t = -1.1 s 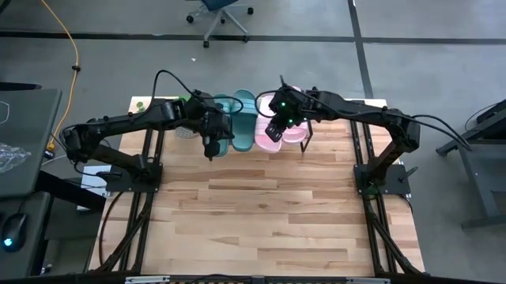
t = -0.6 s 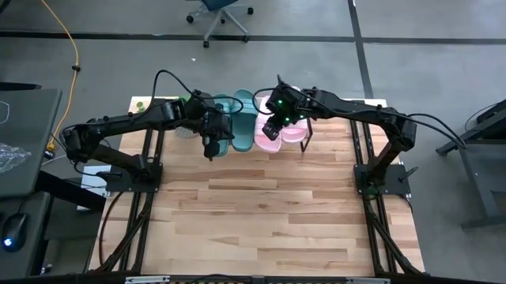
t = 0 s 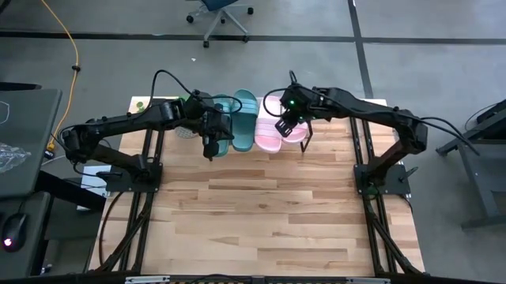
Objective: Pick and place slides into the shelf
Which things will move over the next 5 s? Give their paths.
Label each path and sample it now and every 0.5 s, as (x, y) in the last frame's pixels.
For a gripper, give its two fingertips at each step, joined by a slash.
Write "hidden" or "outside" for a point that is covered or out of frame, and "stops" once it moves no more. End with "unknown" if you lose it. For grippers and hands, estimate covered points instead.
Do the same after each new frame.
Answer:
robot's left gripper: (234, 138)/(234, 138) (233, 137)/(233, 137) (221, 112)/(221, 112) (197, 111)/(197, 111) (202, 143)/(202, 143) (188, 151)/(188, 151) (189, 158)/(189, 158) (196, 164)/(196, 164) (197, 166)/(197, 166) stops
robot's right gripper: (282, 117)/(286, 114) (282, 114)/(286, 110) (288, 116)/(290, 111) (306, 117)/(306, 116) (314, 134)/(314, 134) (333, 135)/(333, 135) (327, 140)/(327, 140) (338, 140)/(338, 140) (327, 146)/(327, 146) (313, 154)/(313, 154) (312, 162)/(312, 162)

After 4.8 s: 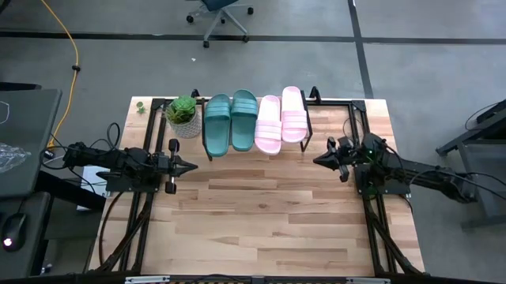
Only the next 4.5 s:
robot's right gripper: (313, 161)/(313, 161) (312, 156)/(312, 156) (311, 154)/(311, 154) (312, 158)/(312, 158) (321, 172)/(320, 172) (322, 176)/(322, 176) stops

